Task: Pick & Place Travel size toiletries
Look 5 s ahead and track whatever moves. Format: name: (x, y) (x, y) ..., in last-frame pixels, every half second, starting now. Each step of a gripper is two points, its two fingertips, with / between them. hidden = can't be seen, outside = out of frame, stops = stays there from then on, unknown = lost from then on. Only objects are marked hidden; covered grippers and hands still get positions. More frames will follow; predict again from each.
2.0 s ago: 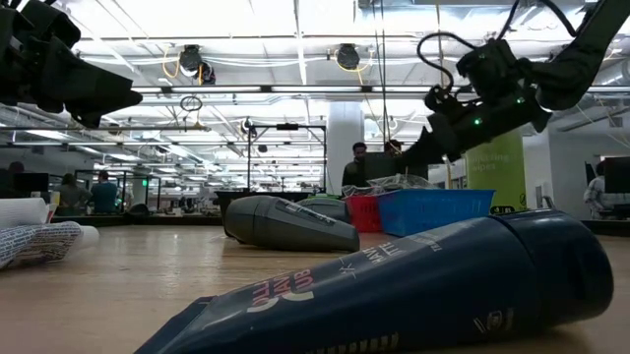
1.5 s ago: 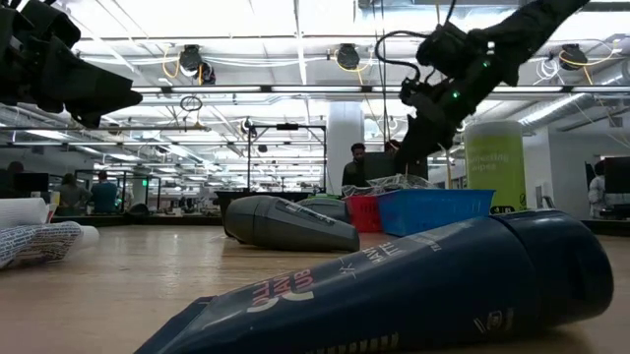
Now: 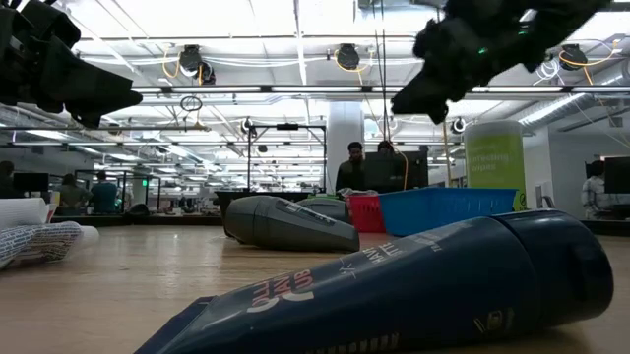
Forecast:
gray travel bottle: (289, 224) (289, 224) (289, 224) (289, 224) (289, 224) (289, 224) (289, 224) (289, 224) (289, 224) (279, 225) (252, 226)
robot's left gripper: (144, 95)/(135, 84) (144, 95)/(135, 84) (144, 95)/(135, 84) (145, 90)/(136, 77) (145, 88)/(136, 75) (146, 77)/(137, 62) (155, 91)/(149, 78) (232, 32)/(223, 17) (310, 127)/(304, 119) (303, 204)/(297, 202) (273, 214)/(253, 219)
robot's right gripper: (395, 100)/(394, 107) (461, 61)/(453, 70) (505, 16)/(497, 23) (543, 9)/(538, 12) (561, 30)/(561, 30) (558, 53)/(558, 53) (539, 62)/(539, 62) (523, 70)/(523, 70) stops

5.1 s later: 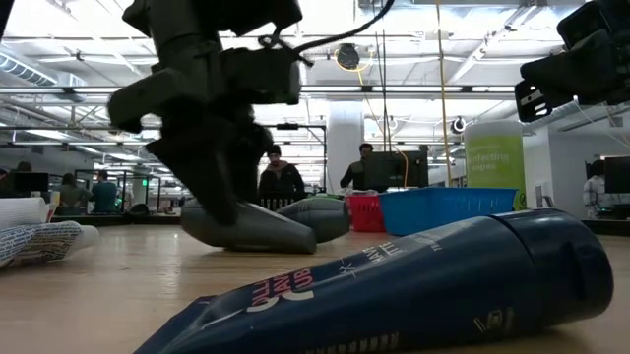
gray travel bottle: (247, 226) (248, 226) (255, 226) (241, 216) hidden hidden (300, 59) (288, 91) (264, 128) (278, 133) (286, 164)
robot's left gripper: (262, 219)/(240, 225) (257, 241)/(237, 250) (253, 256)/(236, 265) (253, 246)/(237, 252) (281, 116)/(271, 106) (296, 21)/(292, 7) (313, 77)/(313, 68) (295, 102)/(299, 94) (269, 135)/(276, 132) (281, 141)/(288, 139) (286, 195)/(292, 195)

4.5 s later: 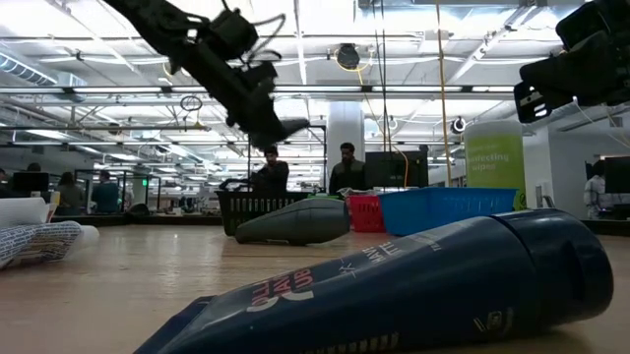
gray travel bottle: (278, 133) (286, 164) (292, 189) hidden hidden hidden hidden hidden hidden hidden hidden
robot's left gripper: (281, 141)/(288, 139) (286, 195)/(292, 195) (291, 195)/(298, 196) (288, 195)/(297, 196) (290, 188)/(301, 193) (329, 126)/(334, 126) (328, 108)/(322, 93) (315, 156)/(311, 154) (310, 181)/(306, 182) (299, 196)/(295, 204) (307, 240)/(299, 252)

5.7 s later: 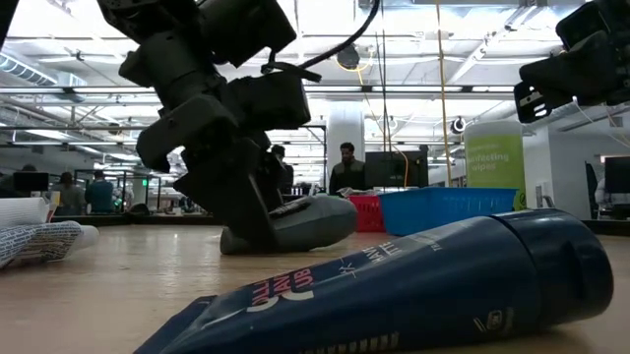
gray travel bottle: (291, 226) (288, 225) (290, 225) (287, 225) (284, 225) (285, 225) (283, 224) (288, 170) (288, 66) (281, 49) (273, 77)
robot's left gripper: (298, 240)/(284, 245) (299, 196)/(291, 188) (307, 156)/(321, 142) (306, 207)/(327, 214) (297, 238)/(317, 252) (300, 236)/(315, 250) (302, 242)/(310, 252) (316, 193)/(324, 194) (310, 76)/(314, 68) (293, 49)/(301, 47) (281, 82)/(289, 86)

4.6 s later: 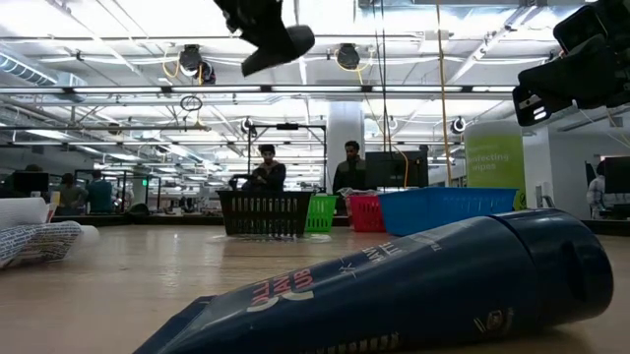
gray travel bottle: (280, 50) (272, 84) (281, 122) (290, 160) (297, 191) (297, 194) hidden hidden hidden hidden hidden
robot's left gripper: (291, 58)/(299, 58) (279, 88)/(287, 91) (288, 152)/(293, 158) (295, 193)/(298, 201) (304, 195)/(308, 202) (304, 193)/(309, 202) (303, 157)/(309, 171) (285, 70)/(292, 69) (226, 50)/(221, 24) (151, 33)/outside (26, 149)/outside

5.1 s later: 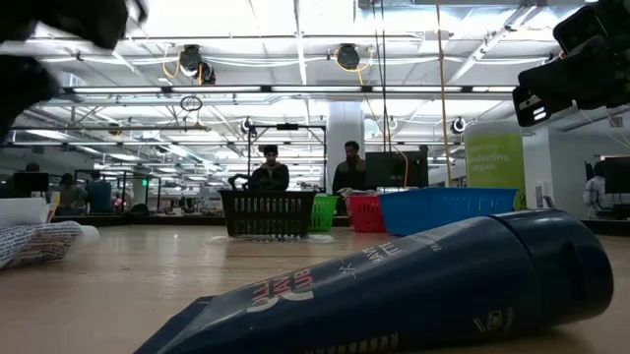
white and purple tube: (12, 213) (12, 213) (12, 213) (8, 210) (15, 160) (64, 91) (186, 91) (258, 105) (270, 118) (273, 136) (269, 168)
robot's left gripper: outside outside outside outside outside (82, 121)/(80, 120) (201, 110)/(200, 110) (278, 115)/(279, 114) (281, 127)/(281, 126) (282, 150)/(284, 149) (273, 181)/(278, 180)

